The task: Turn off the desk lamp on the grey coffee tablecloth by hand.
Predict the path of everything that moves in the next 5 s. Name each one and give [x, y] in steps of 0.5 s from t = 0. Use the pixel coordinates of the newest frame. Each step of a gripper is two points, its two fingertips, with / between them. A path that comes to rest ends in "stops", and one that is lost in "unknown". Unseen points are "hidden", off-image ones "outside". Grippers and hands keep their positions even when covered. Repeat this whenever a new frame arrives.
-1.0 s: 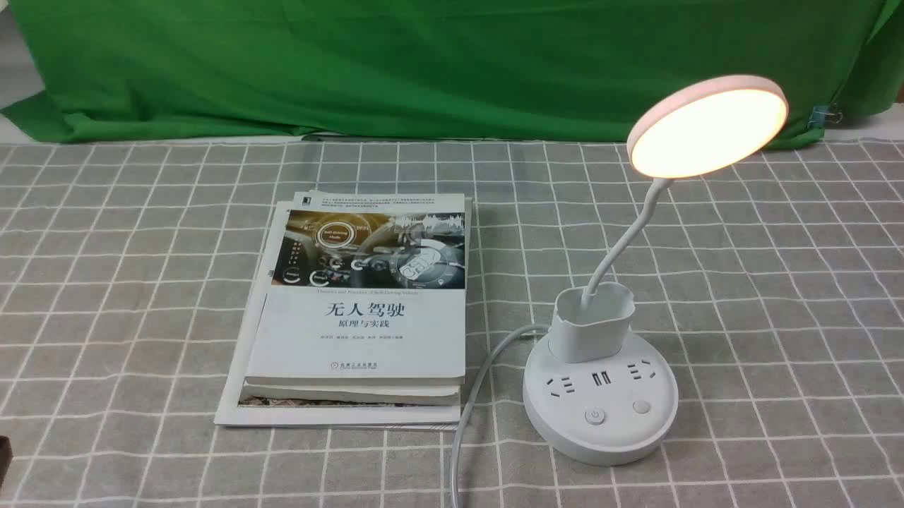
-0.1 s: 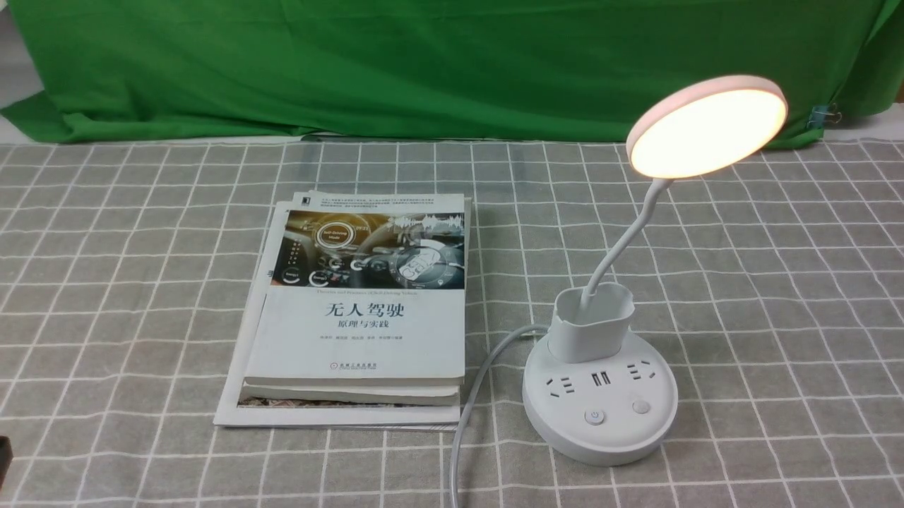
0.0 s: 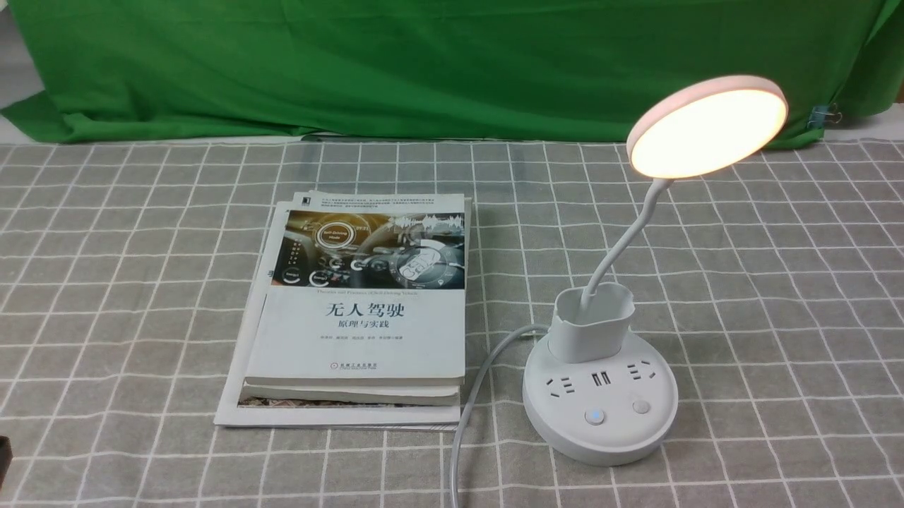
robot's right gripper: outside outside outside outside [746, 366]/[757, 364] [662, 394]/[670, 390] [635, 398]/[643, 395] [632, 383]/[640, 380] [637, 406]/[646, 402] [639, 387]/[649, 384] [638, 405]/[648, 402]

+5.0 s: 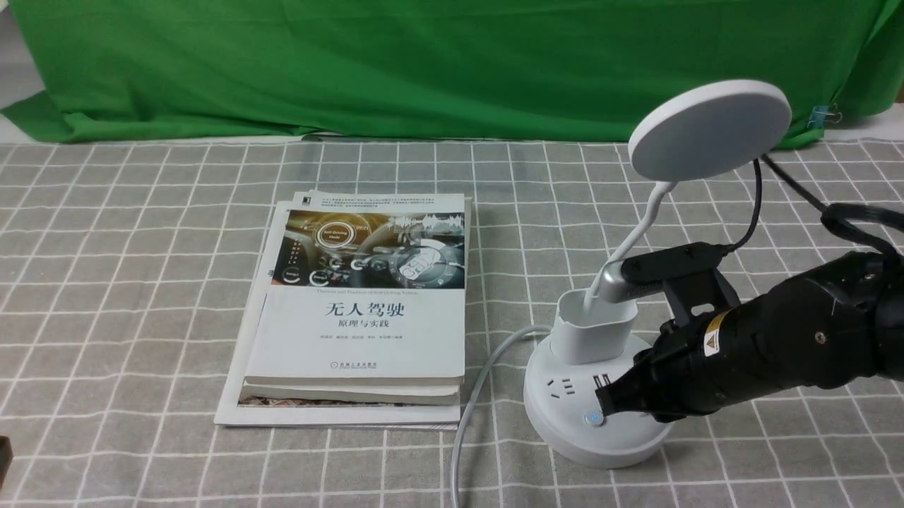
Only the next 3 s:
robot's right gripper: [635, 402]/[645, 398] [668, 350]/[680, 346] [862, 372]/[868, 370] outside outside outside outside

